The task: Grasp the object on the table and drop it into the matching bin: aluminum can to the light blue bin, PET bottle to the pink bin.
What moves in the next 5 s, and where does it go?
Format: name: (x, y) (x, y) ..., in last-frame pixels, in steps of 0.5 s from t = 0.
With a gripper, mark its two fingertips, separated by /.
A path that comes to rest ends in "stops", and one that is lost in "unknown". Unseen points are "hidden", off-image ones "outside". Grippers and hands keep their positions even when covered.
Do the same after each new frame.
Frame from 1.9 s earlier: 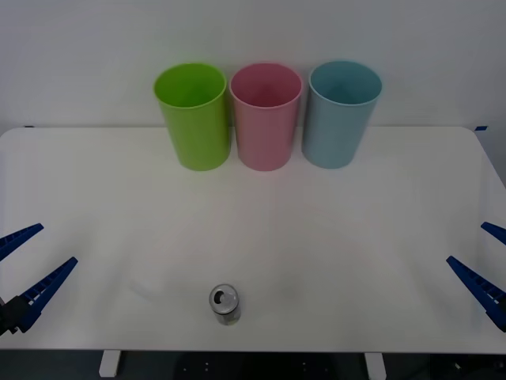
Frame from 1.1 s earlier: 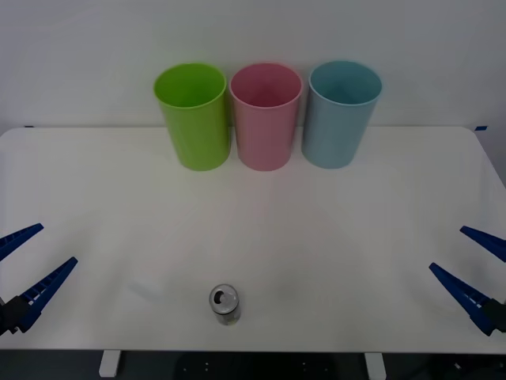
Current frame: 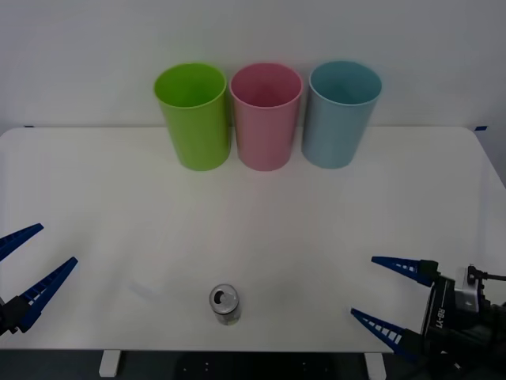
black aluminum can: (225, 305) (225, 305) (225, 305) (225, 305) (225, 305) (225, 305) (225, 305) (225, 304) (229, 297) (244, 273) (268, 236)
robot's right gripper: (355, 309)/(373, 261) (321, 317)/(336, 263) (287, 323)/(300, 269) (257, 325)/(272, 272) (235, 332)/(251, 277) (214, 330)/(234, 277) (205, 327)/(227, 276) (210, 313)/(222, 287) (216, 297)/(218, 294) (235, 268)/(237, 266) (258, 229)/(259, 226)

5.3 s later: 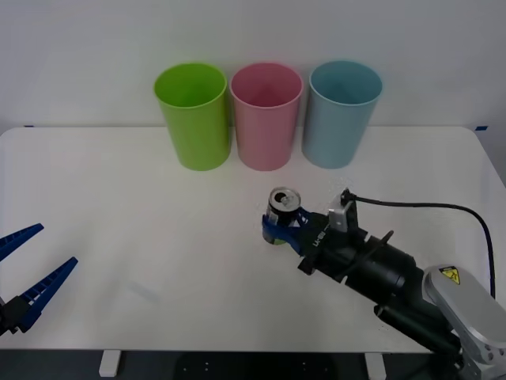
black aluminum can: (281, 216) (310, 165) (364, 104) (368, 79) (372, 55) (375, 36) hidden hidden hidden hidden hidden
robot's right gripper: (268, 208)/(270, 206) (298, 151)/(300, 150) (354, 90)/(357, 89) (383, 50)/(386, 49) (384, 28)/(387, 28) (361, 30)/(363, 29) (348, 35)/(357, 33) (325, 44)/(368, 30) (328, 46)/(373, 31) (335, 80)/(377, 56) (351, 135)/(390, 103)

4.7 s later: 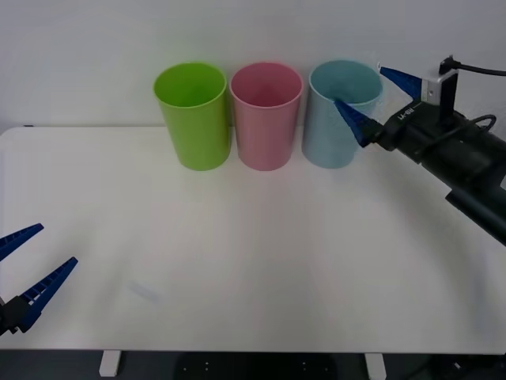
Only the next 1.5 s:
robot's right gripper: (338, 95)/(380, 69) (361, 156)/(399, 122) (387, 203)/(424, 162) (396, 241)/(431, 199)

